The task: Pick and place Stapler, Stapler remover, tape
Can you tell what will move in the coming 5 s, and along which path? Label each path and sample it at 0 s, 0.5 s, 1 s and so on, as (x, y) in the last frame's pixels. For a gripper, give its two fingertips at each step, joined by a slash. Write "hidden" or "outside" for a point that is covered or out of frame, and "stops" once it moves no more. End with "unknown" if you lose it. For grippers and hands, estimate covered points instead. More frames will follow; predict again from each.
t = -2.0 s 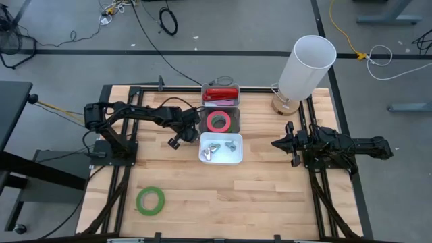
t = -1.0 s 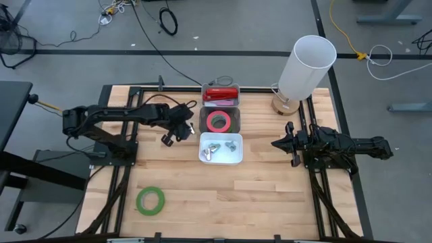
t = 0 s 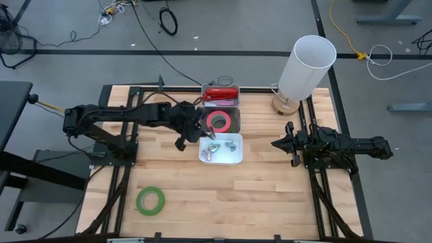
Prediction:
black staple remover: (211, 134) (218, 143) (221, 152) (222, 151) (222, 150) (223, 152) (222, 156) stops
robot's left gripper: (206, 135)/(206, 135) (212, 145)/(212, 145) (216, 153)/(216, 154) (216, 157)/(216, 157) (219, 151)/(218, 152) (219, 150)/(219, 151) (223, 145)/(218, 152) (210, 133)/(207, 141) (193, 137)/(190, 145) (184, 150)/(180, 158) (167, 162)/(161, 169)

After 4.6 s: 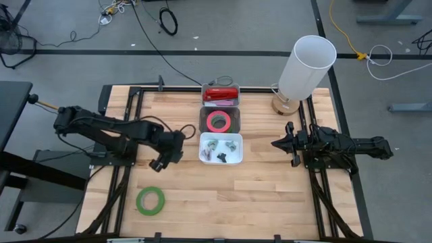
green tape roll: (150, 201) (150, 201) (150, 201) (150, 201) (150, 201) (150, 201) (150, 201) (150, 202) (149, 202) (158, 197) (172, 189)
robot's left gripper: (181, 153)/(175, 161) (165, 166)/(159, 172) (161, 179)/(153, 188) (160, 184)/(152, 196) (161, 185)/(154, 197) (159, 185)/(153, 196) (159, 184)/(154, 194) (158, 189)/(155, 196) (158, 191)/(155, 195) (162, 193)/(160, 197) (180, 188)/(178, 192)

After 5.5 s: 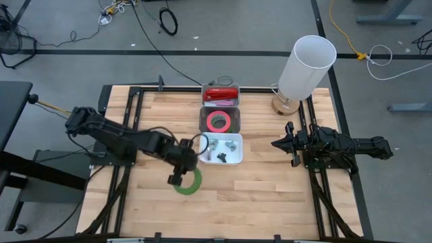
green tape roll: (187, 180) (196, 147) (203, 123) (207, 116) (213, 116) (216, 118) stops
robot's left gripper: (192, 166)/(191, 171) (198, 135)/(198, 139) (203, 111)/(203, 115) (205, 102)/(206, 106) (218, 98)/(219, 102) (216, 109)/(216, 112) (217, 107)/(218, 111) (218, 107)/(218, 113) (218, 105)/(219, 114) (219, 108)/(220, 115) (224, 119)/(224, 121)

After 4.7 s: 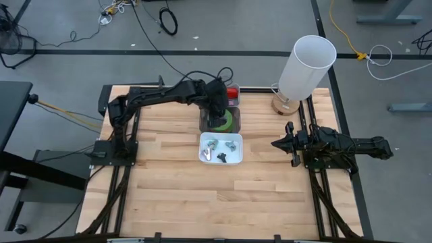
robot's left gripper: (222, 111)/(222, 116) (225, 126)/(225, 126) (225, 142)/(225, 142) (205, 154)/(205, 154) (184, 156)/(184, 156) (177, 159)/(177, 159) (174, 161)/(174, 161) (173, 159)/(173, 159) (171, 156)/(171, 156) (170, 150)/(170, 150) (168, 147)/(168, 147)

